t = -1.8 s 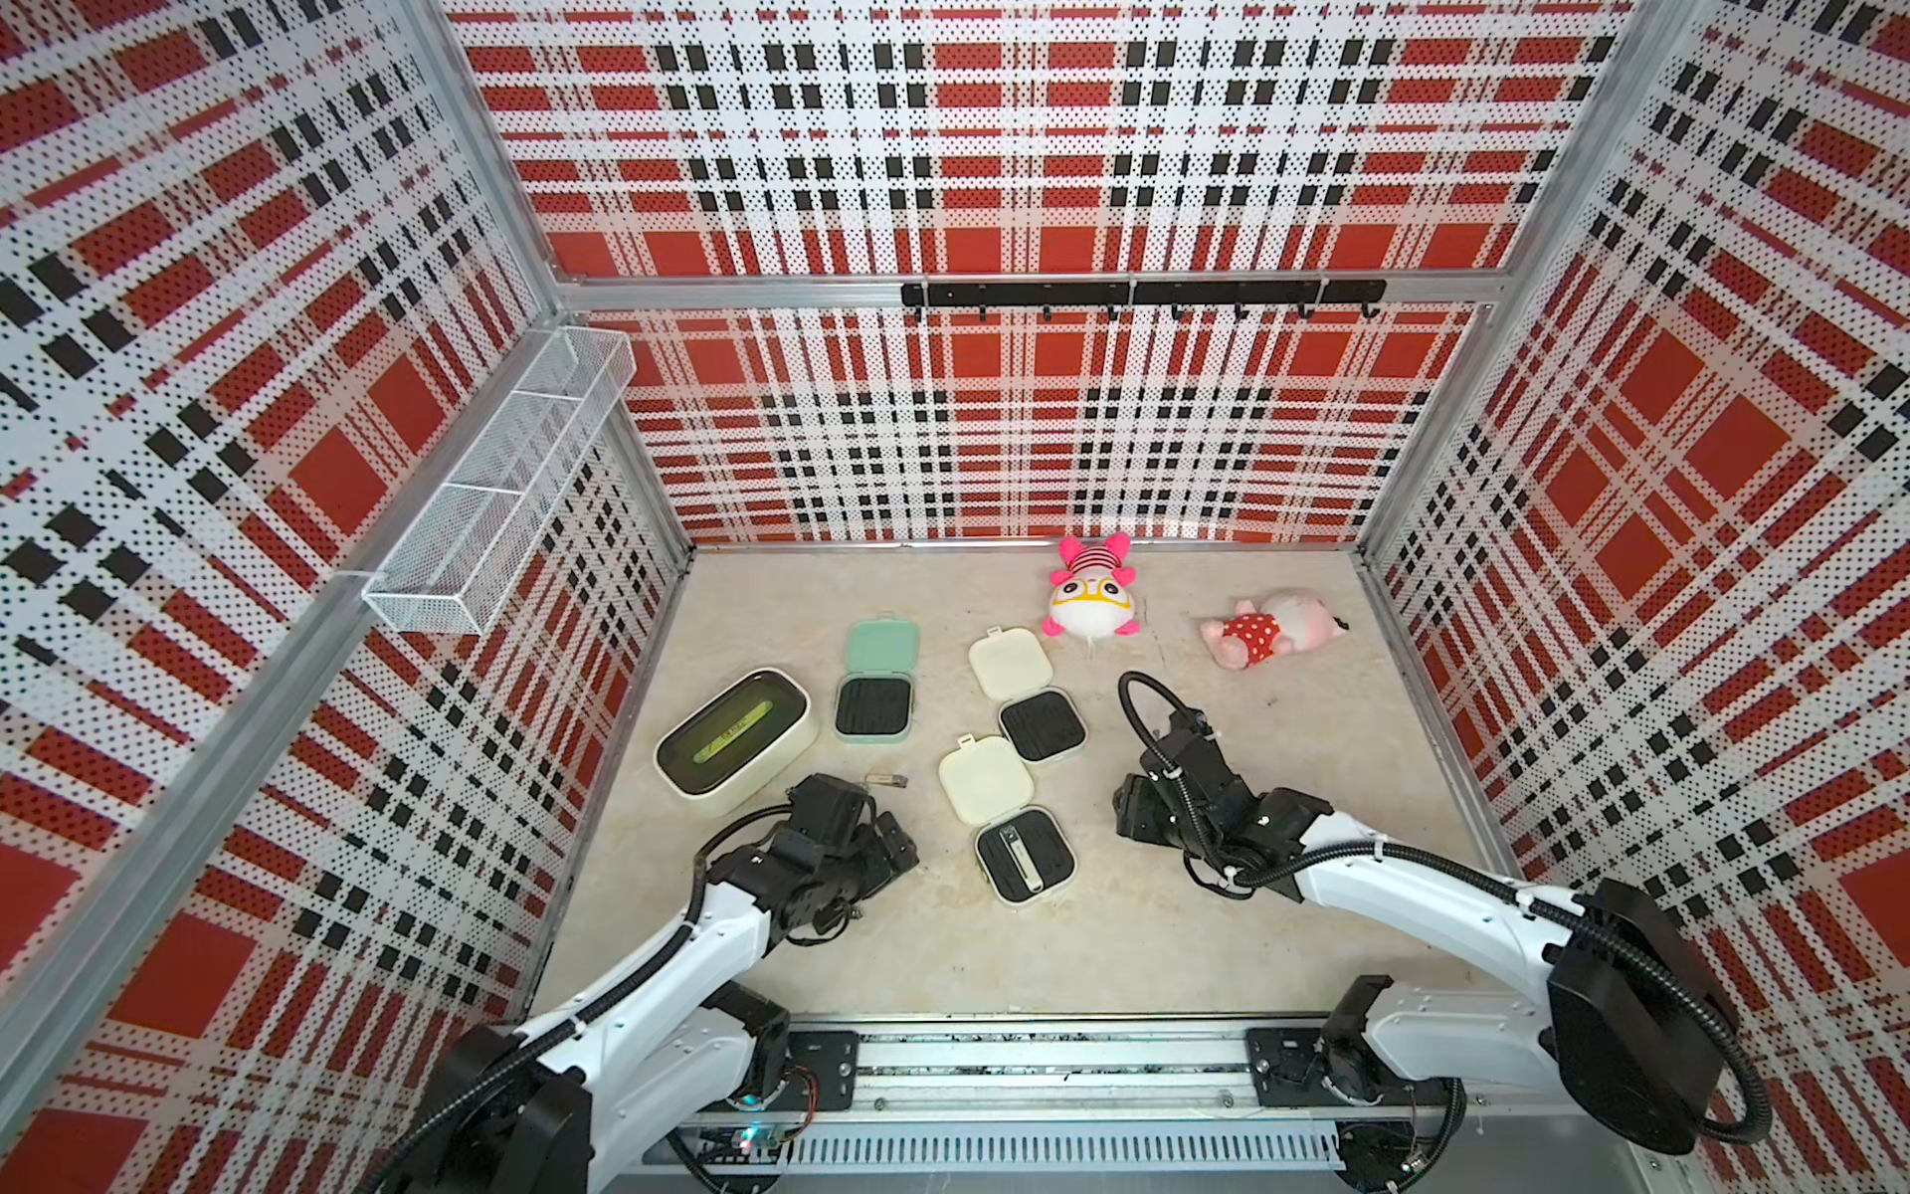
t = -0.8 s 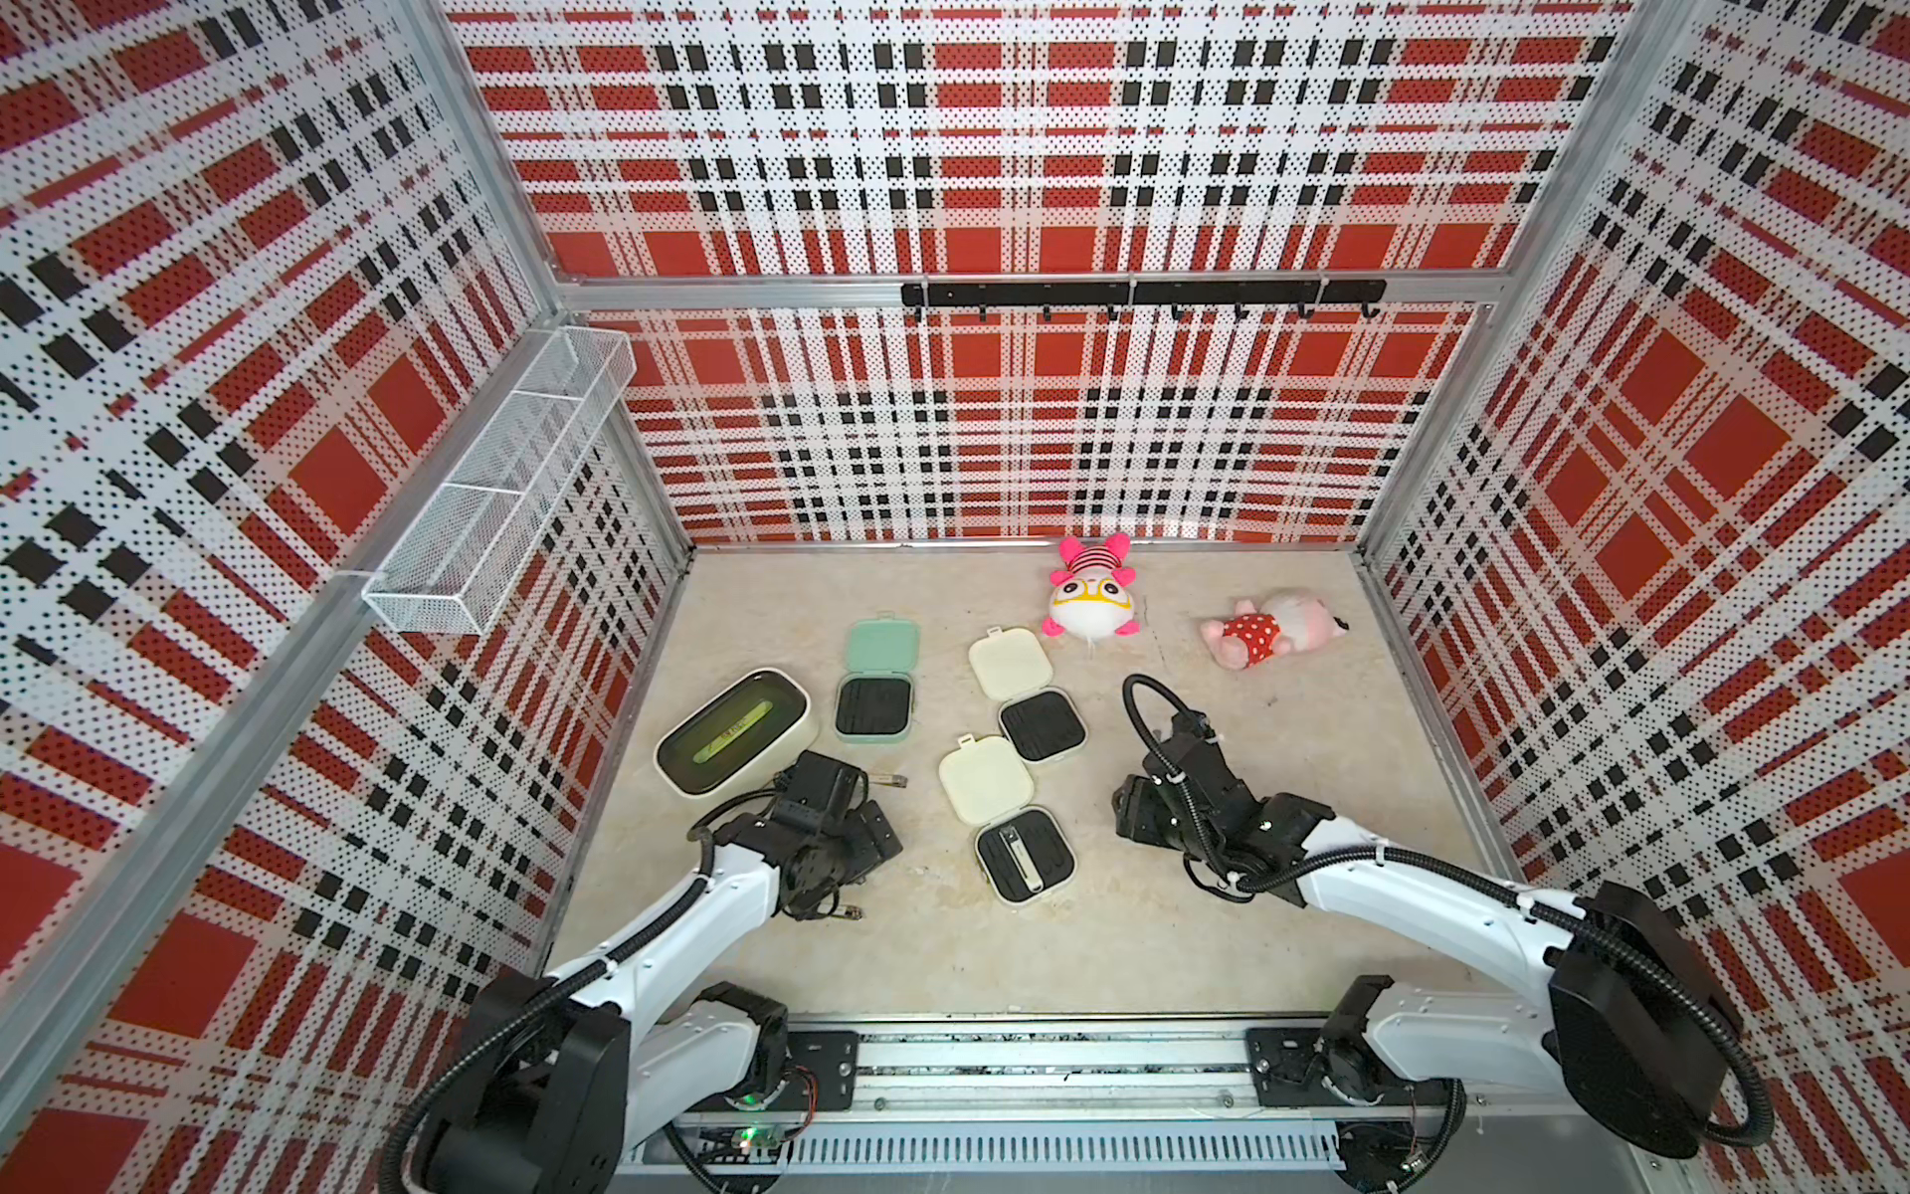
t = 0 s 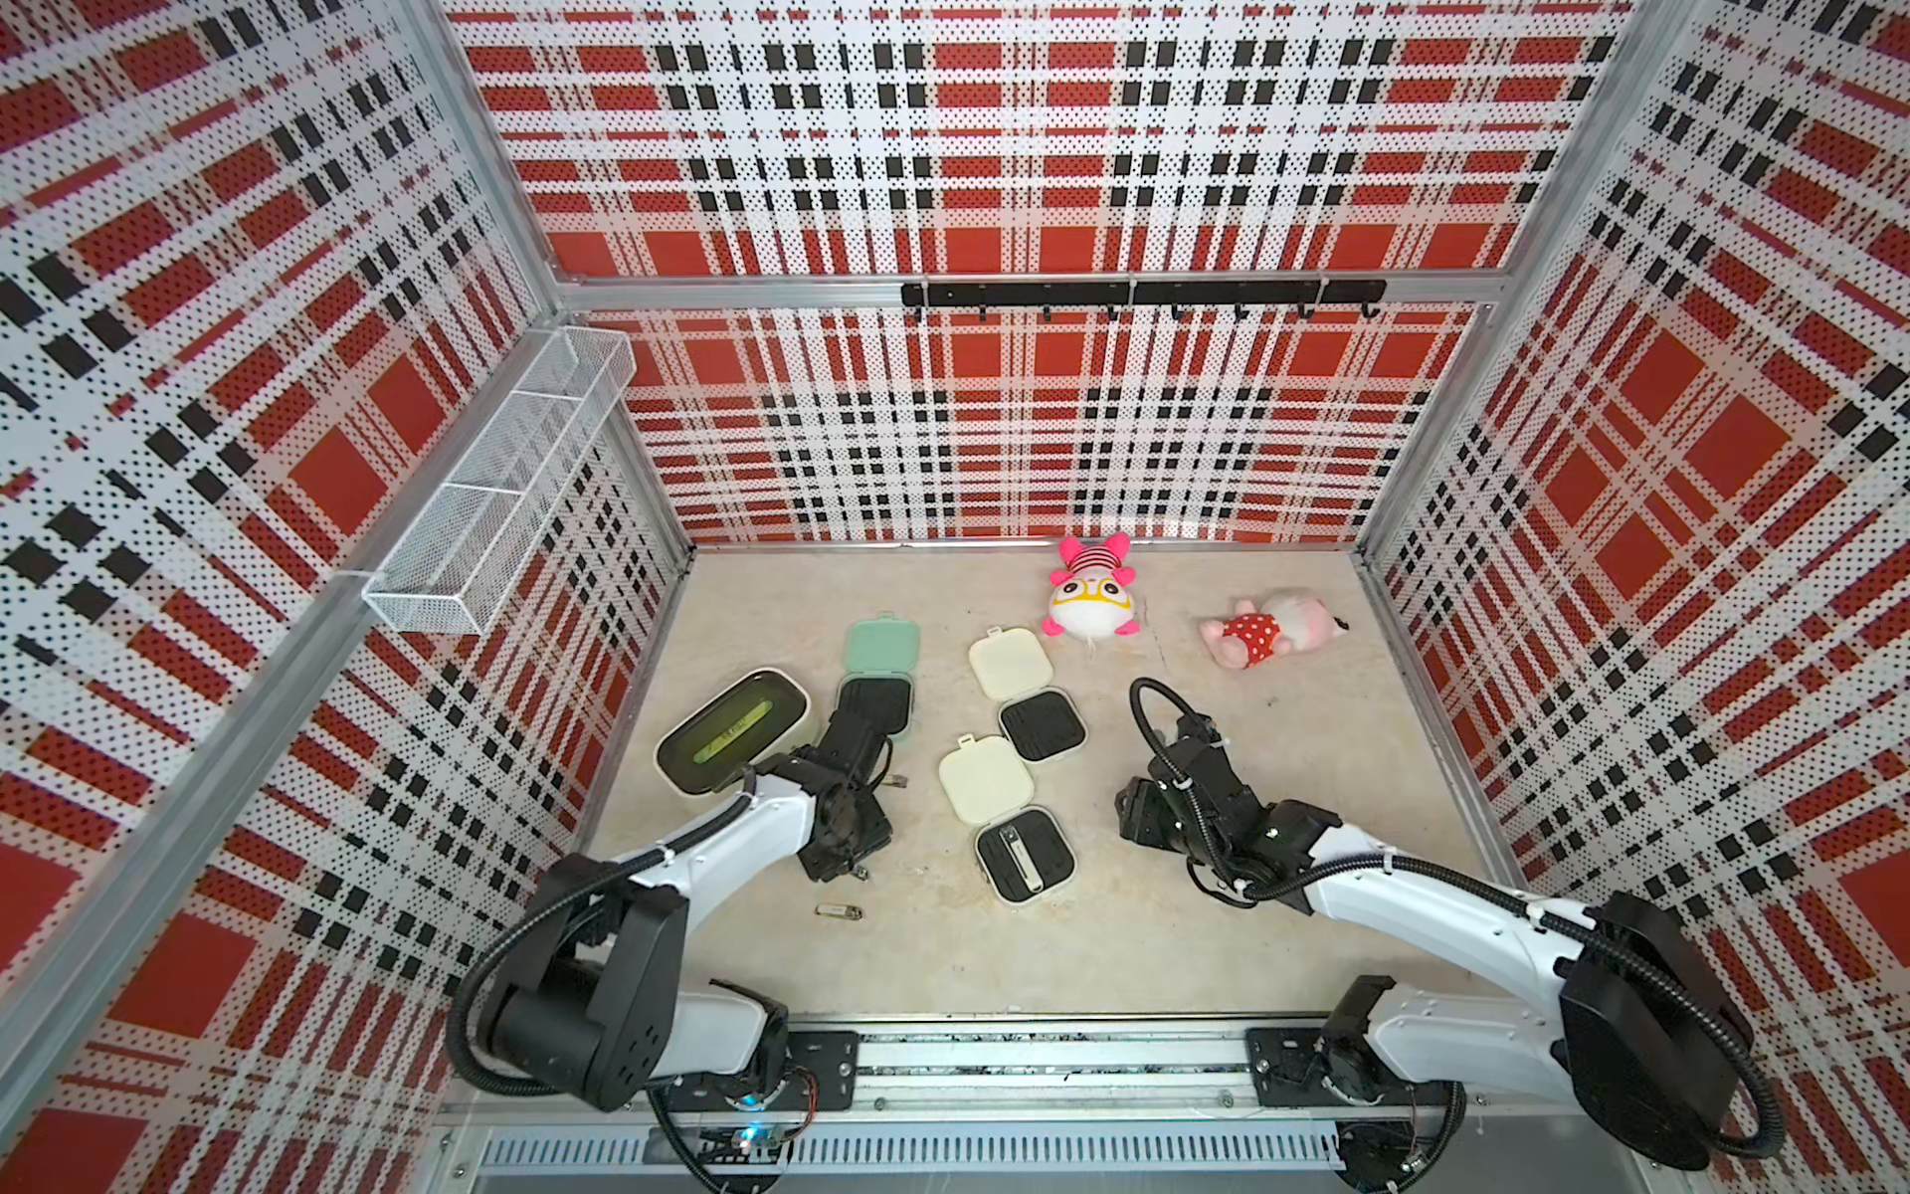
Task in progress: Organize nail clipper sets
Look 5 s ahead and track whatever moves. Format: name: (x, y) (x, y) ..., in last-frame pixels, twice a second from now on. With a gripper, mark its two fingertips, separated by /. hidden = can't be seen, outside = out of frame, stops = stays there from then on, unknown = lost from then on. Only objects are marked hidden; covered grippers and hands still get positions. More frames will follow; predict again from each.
left gripper: (865, 869)/(836, 875) (863, 863)/(833, 869) (865, 878)/(839, 887) (865, 881)/(839, 890) (968, 877)/(944, 880) (1070, 874)/(1050, 870) (1151, 879)/(1132, 870) (1146, 908)/(1125, 902) (1119, 889)/(1102, 879) (995, 801)/(997, 776) (945, 792)/(942, 771)
right gripper: (1125, 836)/(1122, 800) (1125, 836)/(1122, 800) (1122, 833)/(1119, 797) (1122, 833)/(1119, 797) (1159, 834)/(1159, 797) (1197, 835)/(1198, 797) (1227, 838)/(1230, 799) (1229, 845)/(1232, 806) (1213, 843)/(1217, 805) (1145, 836)/(1150, 801) (1083, 845)/(1086, 810)

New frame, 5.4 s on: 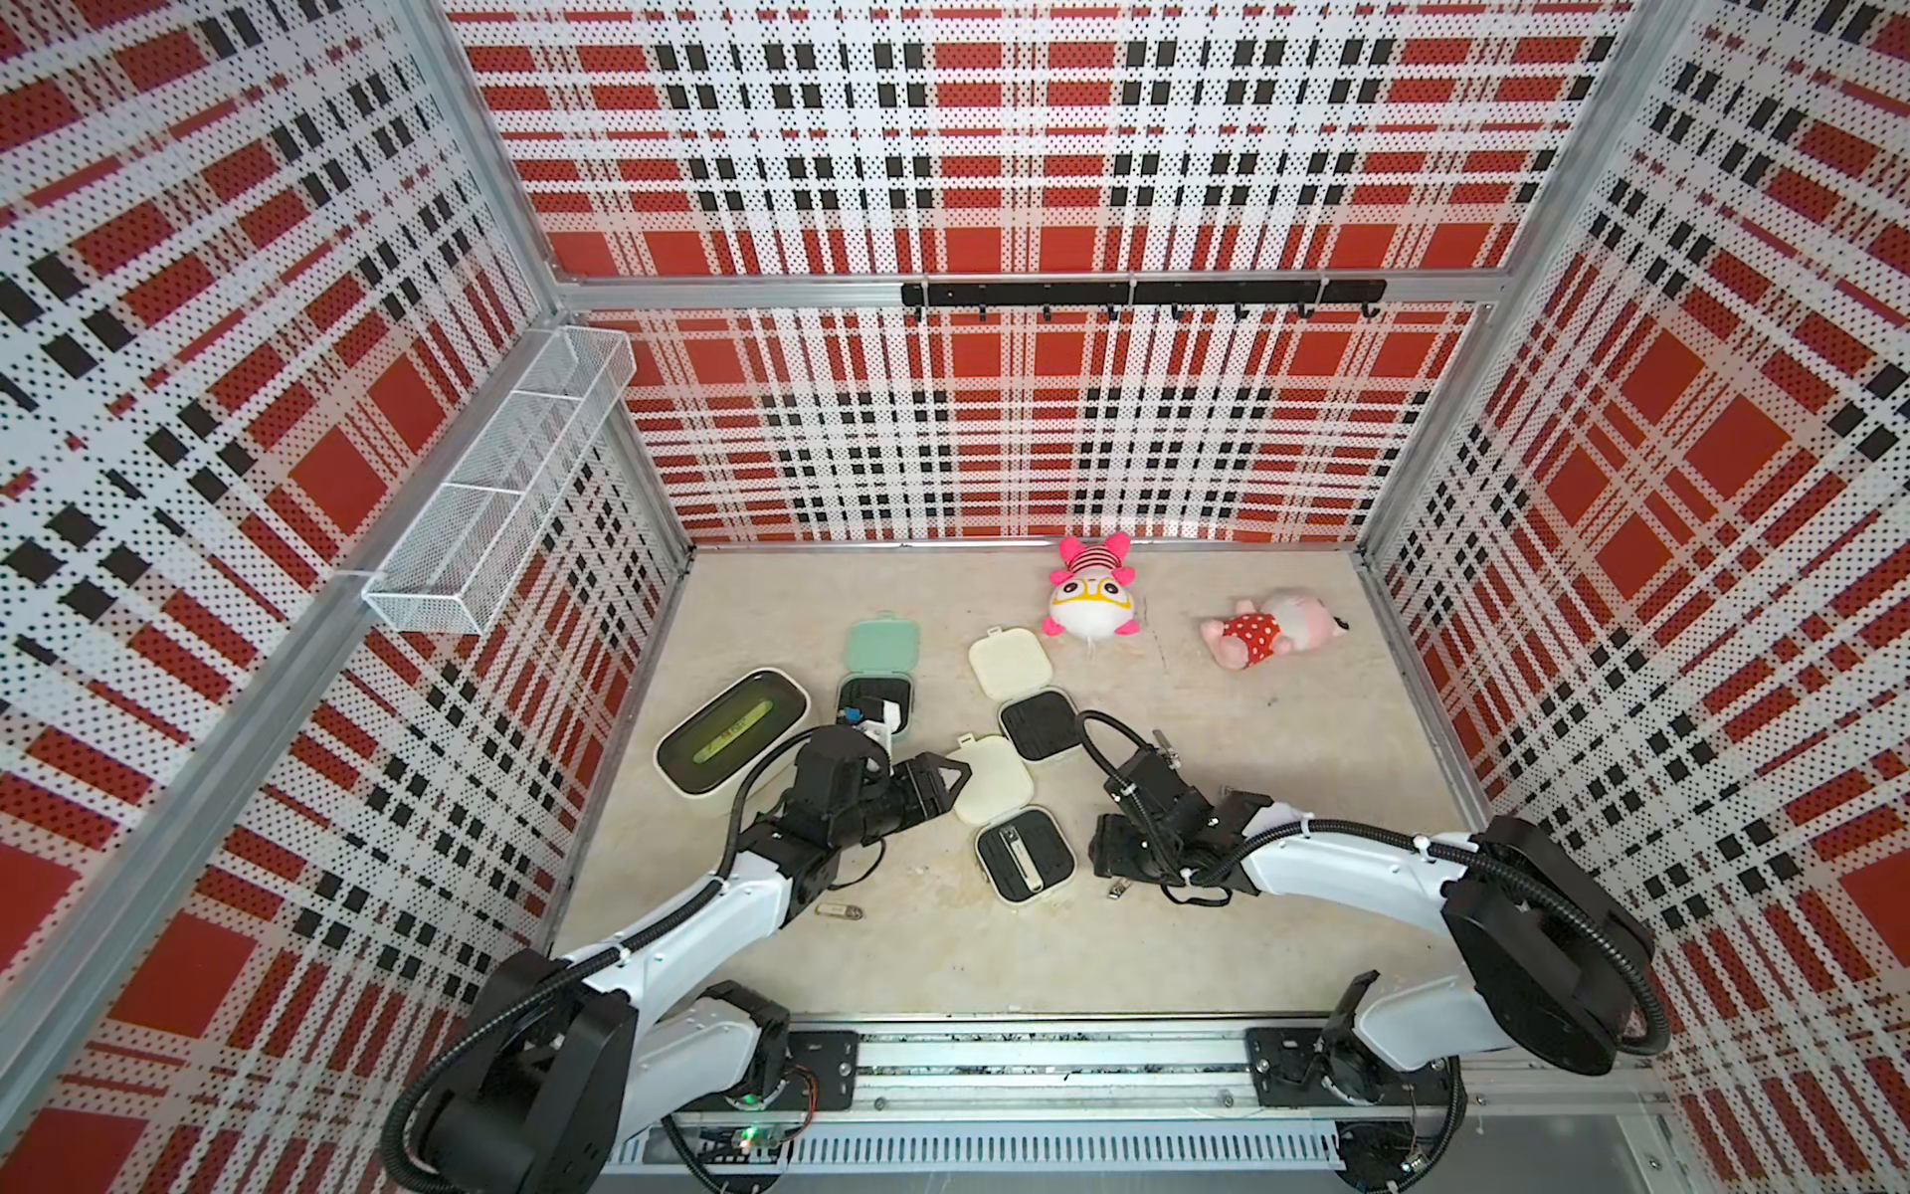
right gripper: (1095, 872)/(1098, 836) (1086, 901)/(1088, 866) (1073, 933)/(1072, 901) (1075, 931)/(1079, 903) (1102, 956)/(1096, 926) (1108, 952)/(1109, 927) (1116, 924)/(1129, 912) (1121, 909)/(1137, 904) stops

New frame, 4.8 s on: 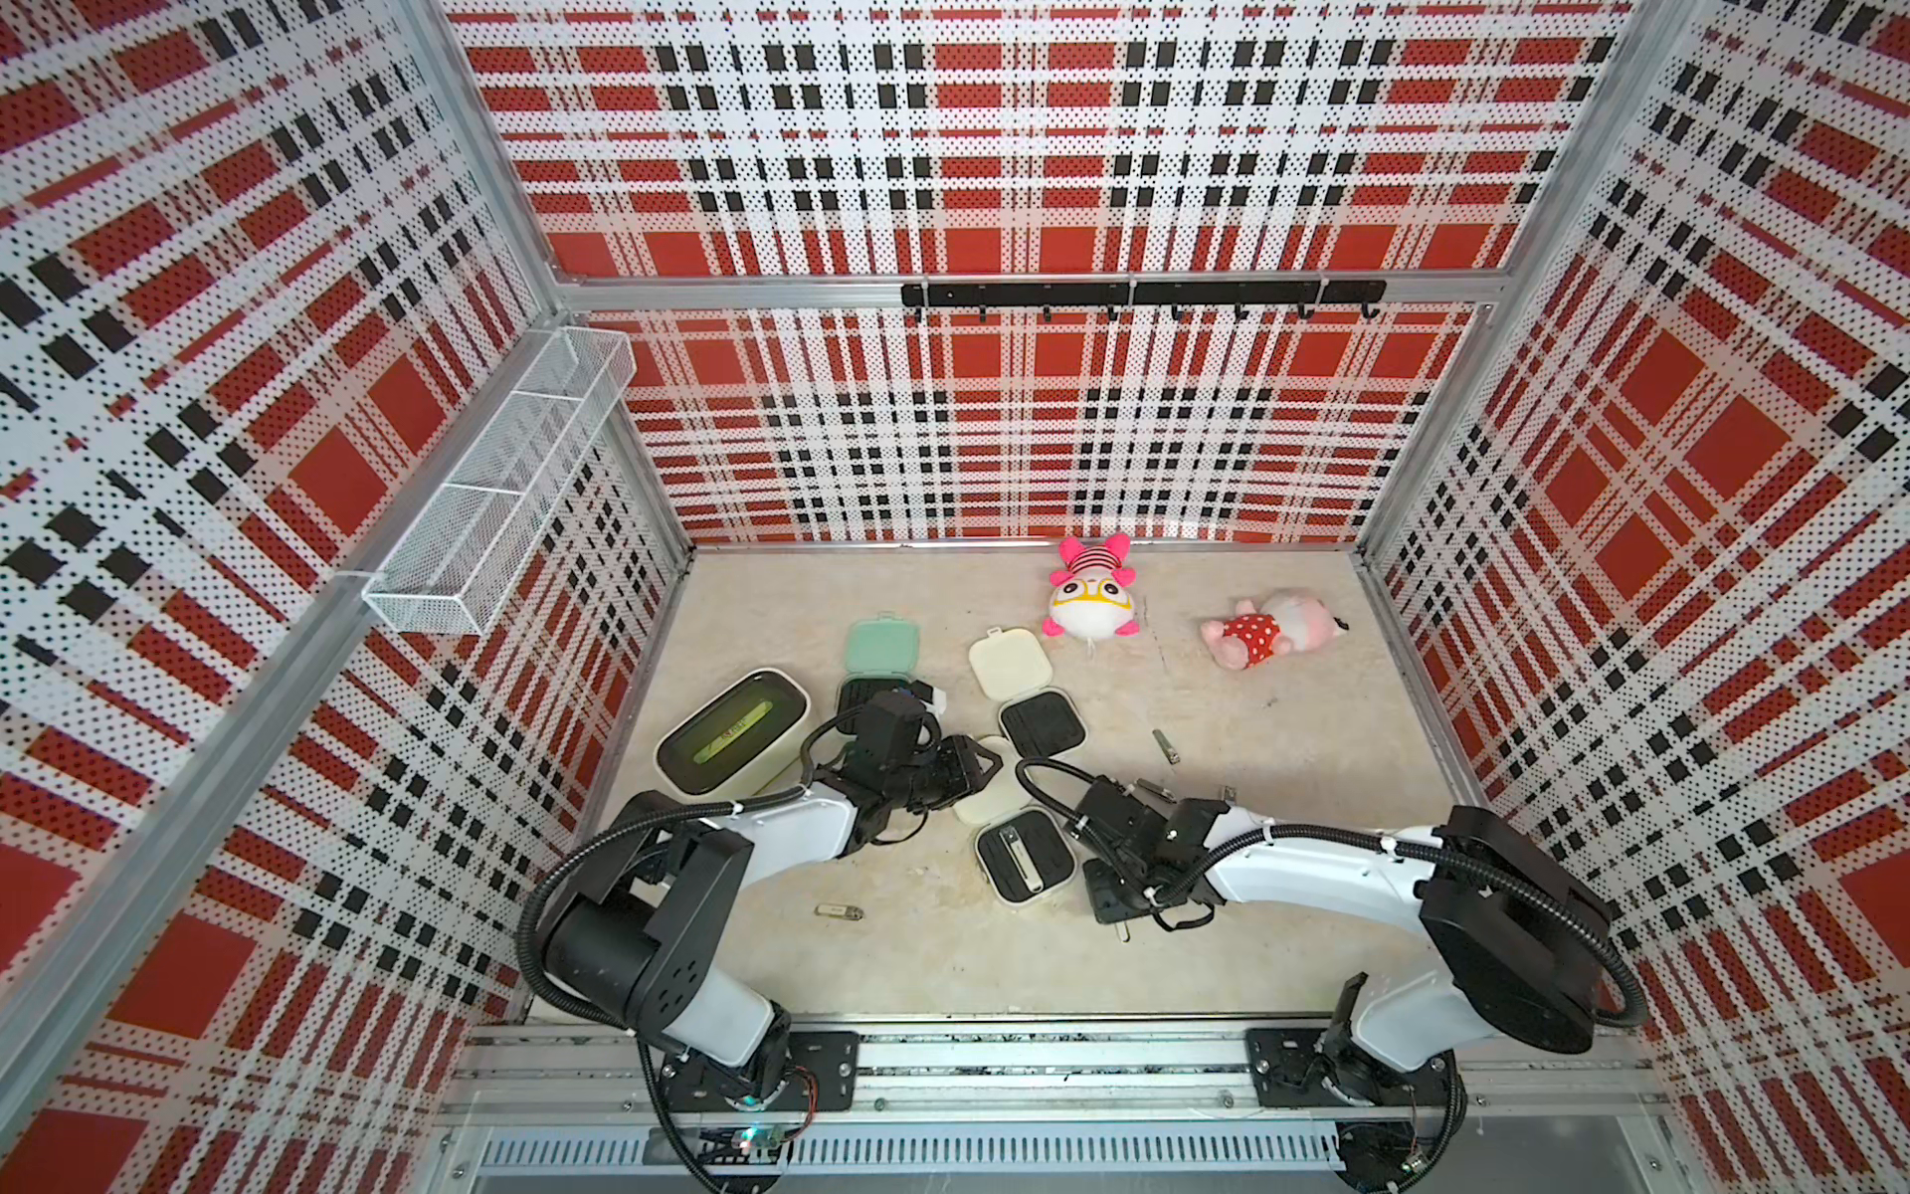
silver nail clipper: (1125, 922) (1107, 890) hidden hidden hidden hidden hidden hidden hidden hidden (1042, 854)
right gripper: (1119, 916)/(1131, 913) (1096, 884)/(1108, 881) (1034, 854)/(1046, 848) (1030, 858)/(1042, 852) (1035, 862)/(1046, 856) (1036, 863)/(1047, 857) (1036, 863)/(1047, 857) (1036, 862)/(1047, 856) stops

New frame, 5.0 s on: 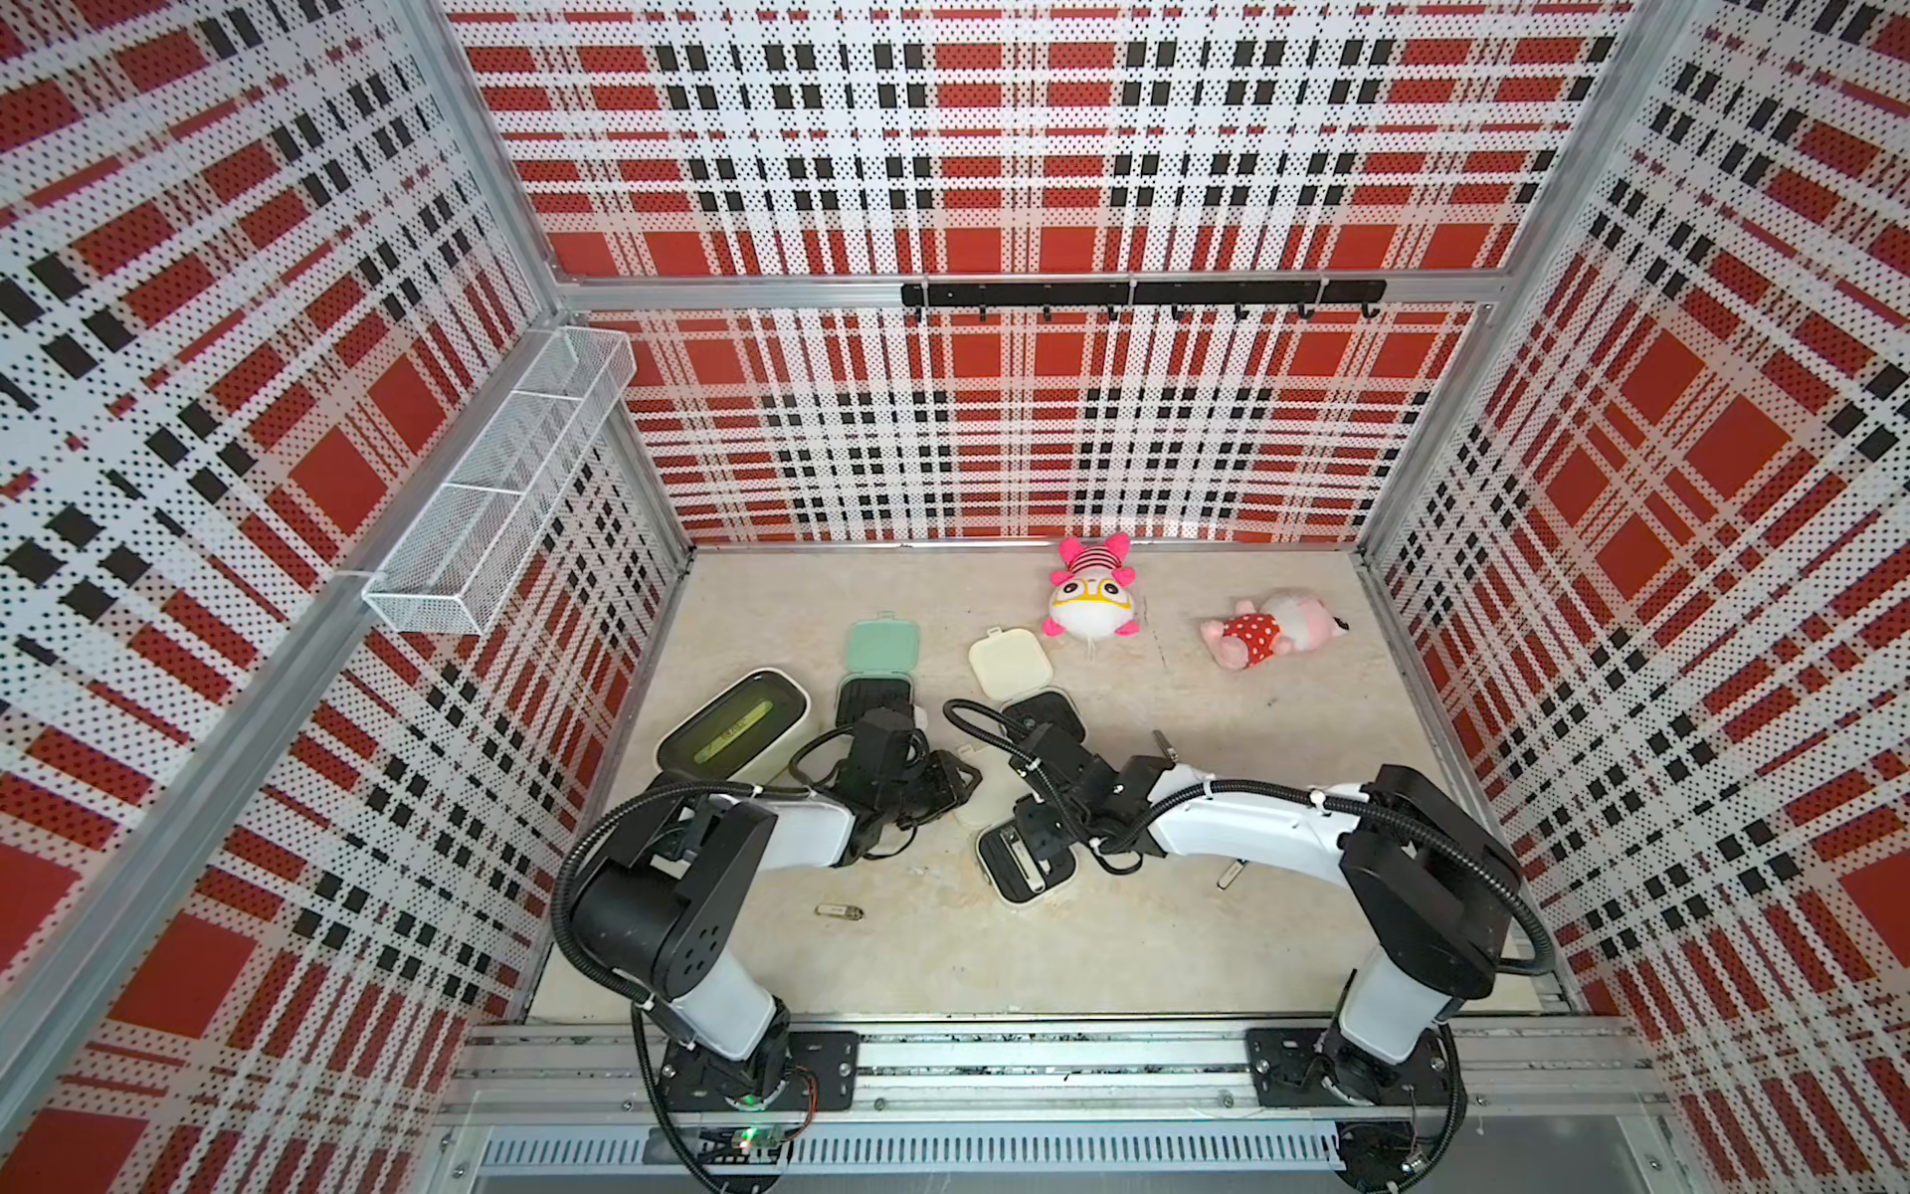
left gripper: (982, 782)/(979, 767) (982, 782)/(979, 767) (982, 782)/(979, 767) (982, 782)/(979, 767) (982, 782)/(979, 767) (982, 782)/(979, 767) (982, 782)/(979, 767) (982, 782)/(979, 767) (982, 782)/(979, 767) (998, 745)/(995, 727) (1014, 734)/(1011, 716)
right gripper: (1033, 848)/(1047, 842) (1033, 845)/(1048, 839) (1035, 850)/(1049, 844) (1038, 855)/(1050, 849) (1038, 857)/(1050, 851) (1038, 854)/(1050, 848) (1038, 854)/(1050, 848) (1041, 854)/(1053, 848) (1042, 852)/(1054, 846) (1133, 823)/(1150, 817) (1207, 860)/(1229, 854)

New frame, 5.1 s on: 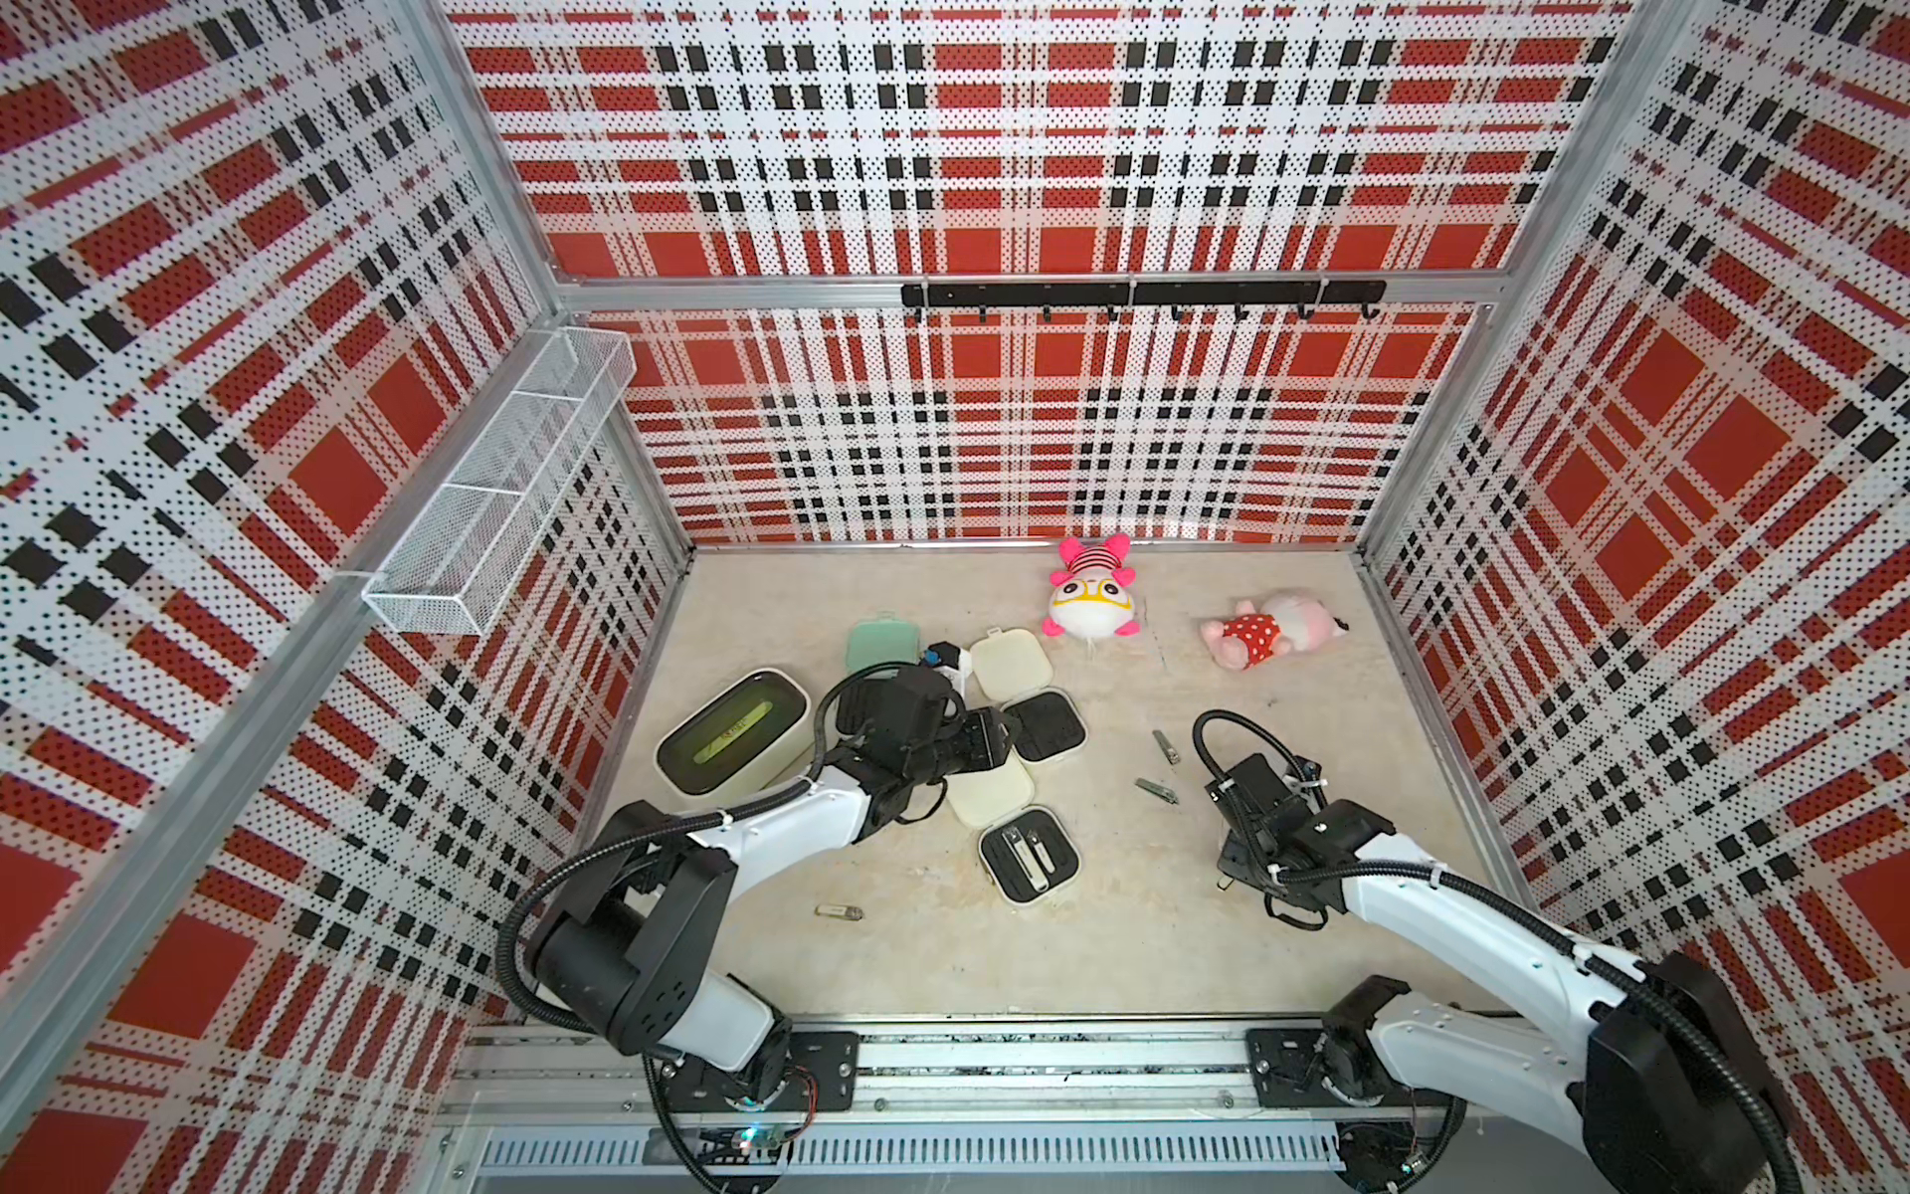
left gripper: (1018, 734)/(1015, 716) (1006, 746)/(1003, 731) (1001, 746)/(999, 731) (1000, 749)/(997, 734) (994, 758)/(991, 743) (985, 773)/(982, 758) stops
right gripper: (1224, 875)/(1247, 869) (1218, 869)/(1241, 866) (1224, 871)/(1239, 866) (1230, 875)/(1241, 869) (1197, 866)/(1209, 860) (1059, 830)/(1071, 824) (1051, 838)/(1063, 832) (1053, 849)/(1065, 843) (1056, 853)/(1068, 847) (1055, 863)/(1066, 856) (1054, 878)/(1063, 869)

